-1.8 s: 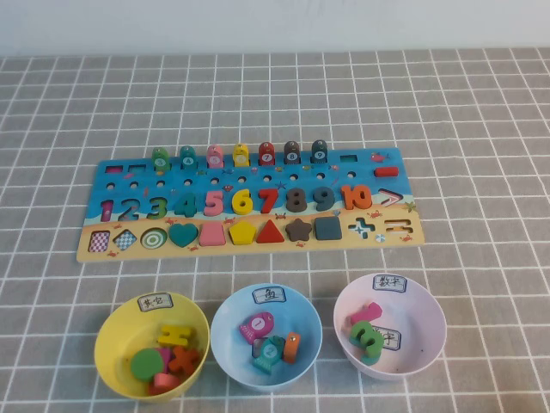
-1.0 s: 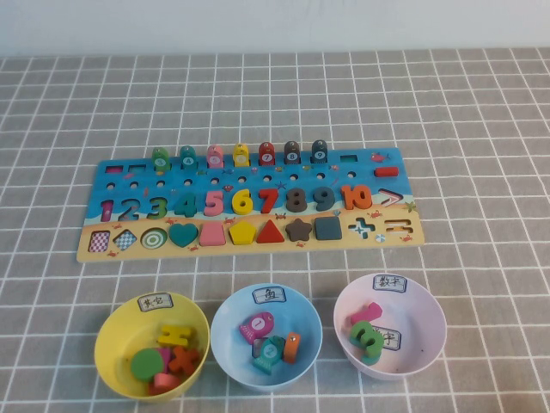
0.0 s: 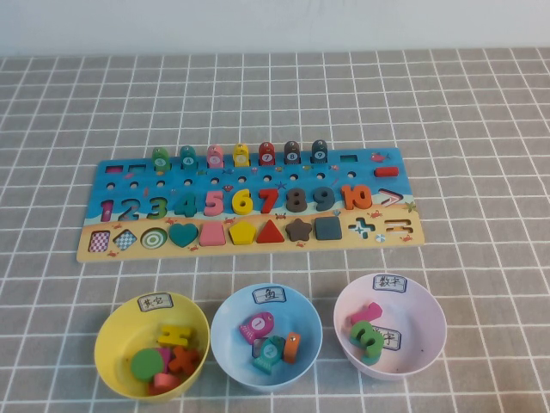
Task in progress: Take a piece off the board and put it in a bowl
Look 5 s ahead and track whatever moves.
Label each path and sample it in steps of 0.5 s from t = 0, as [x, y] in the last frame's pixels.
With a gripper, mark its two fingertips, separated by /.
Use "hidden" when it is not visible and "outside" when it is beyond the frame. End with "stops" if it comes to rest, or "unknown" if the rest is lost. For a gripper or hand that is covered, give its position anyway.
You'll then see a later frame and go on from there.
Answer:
robot's left gripper: outside outside [24, 238]/[24, 238] [76, 165]/[76, 165] [154, 132]/[154, 132] [150, 136]/[173, 138] [143, 146]/[166, 146] [146, 156]/[169, 156] stops

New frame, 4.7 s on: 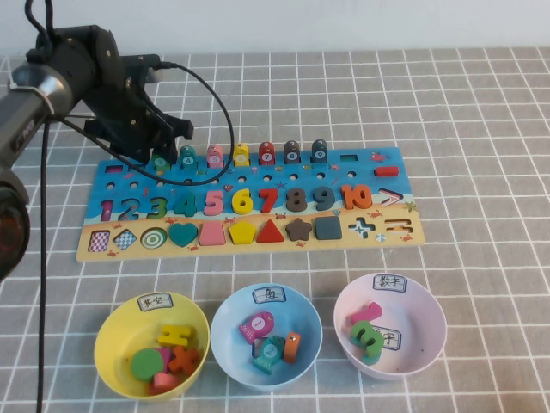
green wooden fish piece: [161, 158] [160, 155] [159, 152] [155, 140] [140, 90] hidden hidden hidden hidden hidden hidden
robot's left gripper: [150, 157]/[171, 157] [152, 156]/[169, 156] [153, 157]/[167, 157] [151, 142]/[164, 142] [126, 54]/[142, 55] [152, 132]/[171, 138] [171, 320]/[189, 330] [218, 312]/[236, 321] [234, 338]/[252, 343] [252, 353]/[270, 358] [253, 351]/[274, 359]

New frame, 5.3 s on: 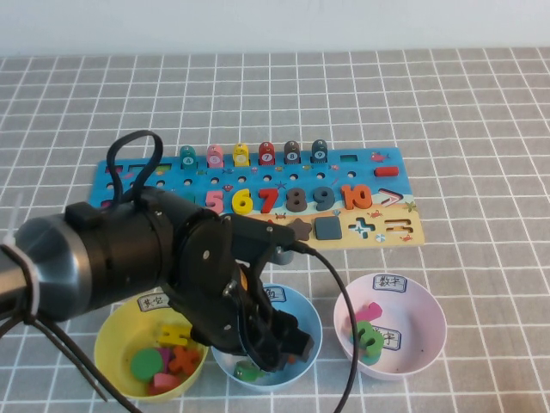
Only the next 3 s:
robot's left gripper: [246, 345]/[280, 359] [216, 293]/[219, 295] [138, 288]/[139, 288] [112, 318]/[112, 318] [10, 293]/[11, 294] outside outside

